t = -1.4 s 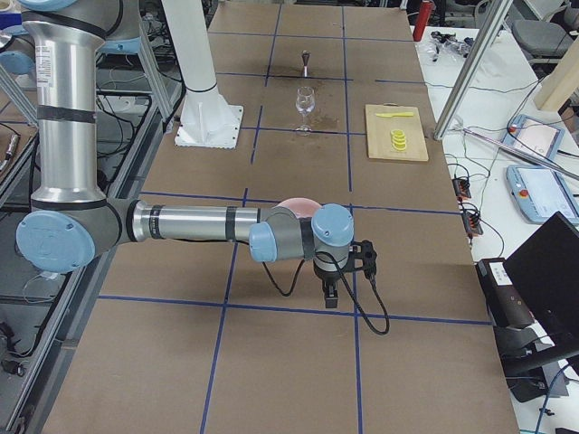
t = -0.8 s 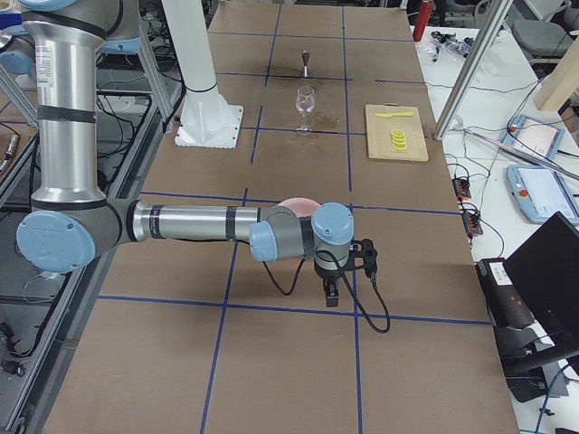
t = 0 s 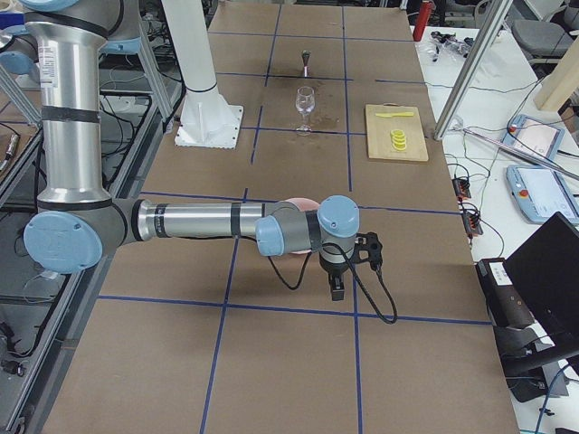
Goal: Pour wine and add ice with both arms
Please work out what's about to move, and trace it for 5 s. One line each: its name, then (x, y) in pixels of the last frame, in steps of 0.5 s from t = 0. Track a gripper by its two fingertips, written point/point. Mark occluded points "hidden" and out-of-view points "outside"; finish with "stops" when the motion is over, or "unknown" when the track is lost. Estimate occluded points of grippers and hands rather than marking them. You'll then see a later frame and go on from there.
robot's left gripper: outside outside/(319, 5) (307, 13)/(306, 20) (296, 28)/(296, 35) (291, 36)/(291, 43) (285, 42)/(287, 50) (291, 49)/(291, 58) (294, 58)/(294, 68) (297, 59)/(298, 70) (303, 61)/(304, 71) (305, 61)/(307, 71)
robot's right gripper: (332, 263)/(335, 294) (333, 260)/(337, 290) (333, 256)/(338, 286) (333, 250)/(338, 280) (335, 241)/(338, 271) (336, 235)/(339, 265) (336, 232)/(338, 261) (337, 229)/(338, 258) (336, 219)/(336, 248) (333, 204)/(331, 232) (332, 200)/(330, 227)

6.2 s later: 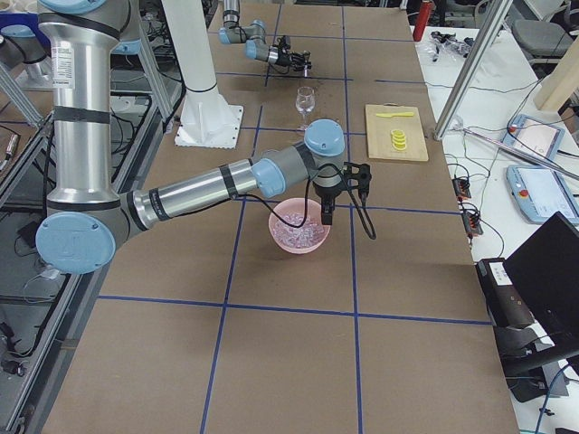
steel jigger: (306, 63) (306, 61) (308, 57) (312, 52) (317, 45) (321, 42) (323, 44) (321, 49) (316, 58) (309, 64) (306, 68)
robot's left gripper: (308, 65)/(309, 67) (308, 63)/(309, 65) (310, 59)/(311, 61) (315, 55)/(315, 57) (321, 46)/(321, 48) (327, 42)/(326, 45) (328, 45)/(328, 48) (327, 51)/(326, 54) (319, 63)/(318, 66) (313, 71)/(311, 75) (312, 75)/(310, 79)
robot's right gripper: (331, 194)/(329, 221) (331, 194)/(329, 221) (329, 195)/(327, 222) (321, 195)/(320, 220) (317, 196)/(316, 220) stops

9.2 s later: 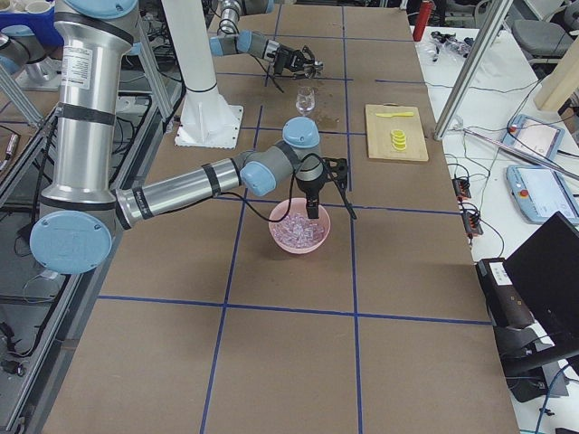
robot's right gripper: (316, 192)/(315, 217) (316, 191)/(316, 216) (317, 191)/(317, 215) (314, 194)/(314, 217) (303, 204)/(304, 226) (299, 211)/(300, 233) (296, 216)/(296, 238) (295, 218)/(296, 238) (296, 220)/(297, 235) stops

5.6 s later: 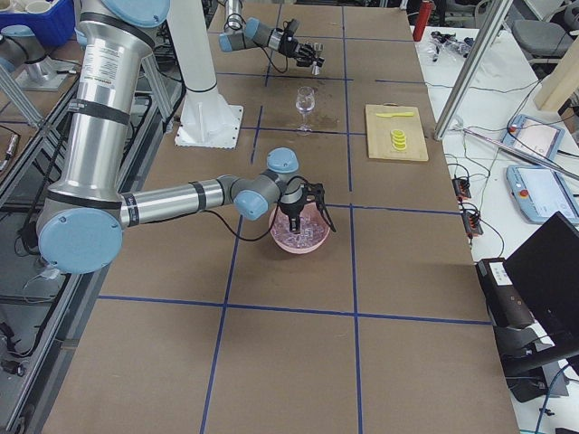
steel jigger: (318, 59) (316, 56) (315, 53) (313, 51) (312, 52) (311, 54) (310, 55) (308, 57) (306, 59) stops
clear ice cube: (295, 233) (298, 227) (301, 221) (304, 215) (305, 210) (307, 205) (308, 200) (308, 197) (308, 193) (310, 185) (312, 177)
robot's left gripper: (322, 63)/(320, 66) (321, 63)/(320, 66) (320, 62)/(319, 65) (318, 55)/(317, 57) (317, 54)/(317, 57) (317, 56)/(317, 58) (313, 58)/(312, 61) (309, 61)/(309, 63) stops
robot's right gripper: (296, 226)/(297, 232) (301, 222)/(301, 228) (305, 214)/(305, 221) (308, 207)/(308, 214) (311, 202)/(311, 209) (312, 197)/(312, 204) (312, 192)/(312, 199) (313, 190)/(313, 197) (313, 185)/(313, 192) (315, 179)/(315, 186) (316, 173)/(316, 180)

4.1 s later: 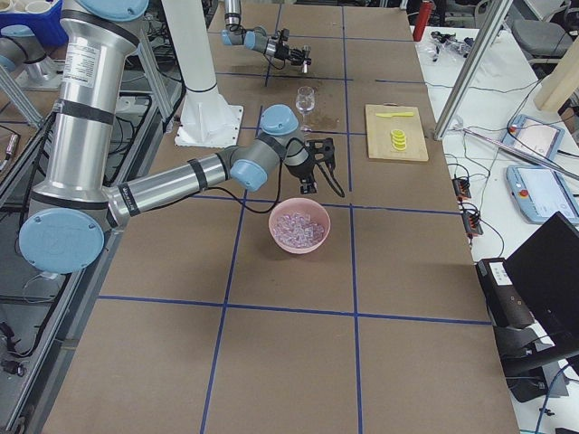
clear ice cube: (308, 193) (310, 184) (312, 176) (314, 167) (318, 150) (319, 137) (318, 126) (316, 115) (313, 105) (309, 97) (305, 89)
robot's left gripper: (308, 62)/(308, 64) (308, 63)/(308, 65) (307, 64)/(307, 67) (307, 62)/(306, 68) (305, 59)/(304, 69) (303, 60)/(301, 69) (299, 61)/(296, 70) (294, 58)/(290, 67) (285, 54)/(281, 64) (276, 50)/(271, 59) (270, 47)/(265, 56)
robot's right gripper: (313, 185)/(313, 192) (316, 178)/(316, 185) (316, 172)/(316, 179) (318, 158)/(318, 165) (321, 140)/(322, 147) (323, 127)/(323, 134) (321, 109)/(321, 117) (317, 100)/(318, 107) (316, 92)/(317, 100) (314, 84)/(315, 91) (307, 79)/(308, 86)

